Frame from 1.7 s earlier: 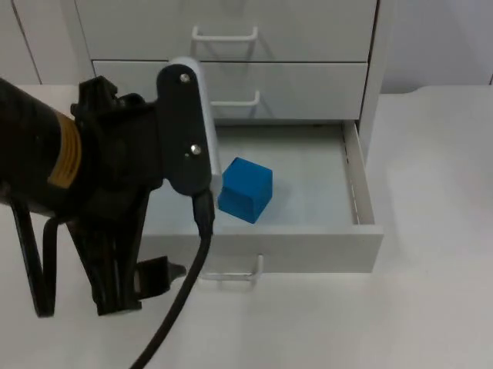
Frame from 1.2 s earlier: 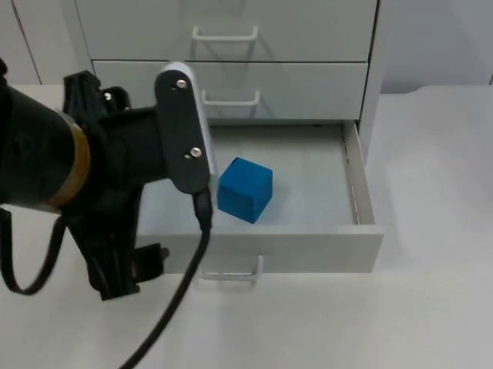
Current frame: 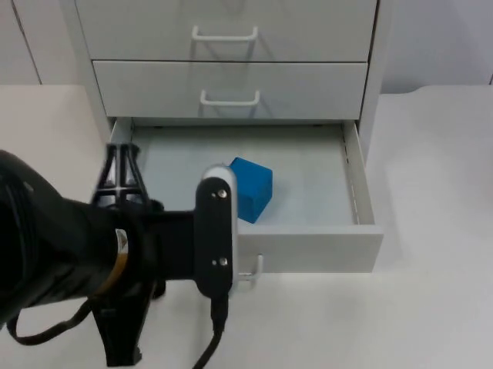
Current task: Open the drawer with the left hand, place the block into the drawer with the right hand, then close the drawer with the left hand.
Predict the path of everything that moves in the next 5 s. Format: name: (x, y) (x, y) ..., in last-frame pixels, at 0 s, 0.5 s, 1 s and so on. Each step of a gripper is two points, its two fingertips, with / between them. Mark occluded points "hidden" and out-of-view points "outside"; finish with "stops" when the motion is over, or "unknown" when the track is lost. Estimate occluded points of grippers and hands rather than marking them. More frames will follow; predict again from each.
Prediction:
white drawer with handle: (235, 195) (235, 195) (235, 195) (235, 195) (235, 194) (235, 188) (234, 170) (234, 158) (234, 151) stops
blue block: (244, 189) (244, 189) (244, 189) (244, 189) (244, 188) (244, 180) (243, 156) (243, 140) hidden hidden hidden
robot's left gripper: (157, 239)/(157, 277) (171, 268)/(171, 268) (188, 312)/(188, 312) (223, 310)/(223, 310) (234, 299)/(234, 299) (242, 279)/(242, 280) (226, 235)/(226, 235) (233, 214)/(233, 214) (238, 185)/(238, 185) (219, 163)/(219, 163) (219, 161)/(219, 161)

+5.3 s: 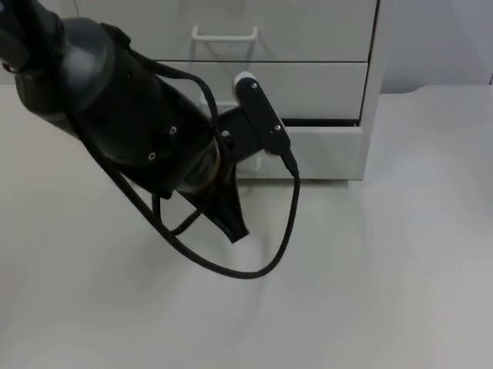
robot's left gripper: (216, 181)/(216, 181) (231, 188)/(231, 188) (231, 185)/(231, 185) (234, 168)/(234, 168) (232, 169)/(232, 169) (198, 150)/(198, 150) (101, 46)/(101, 46) outside outside outside outside

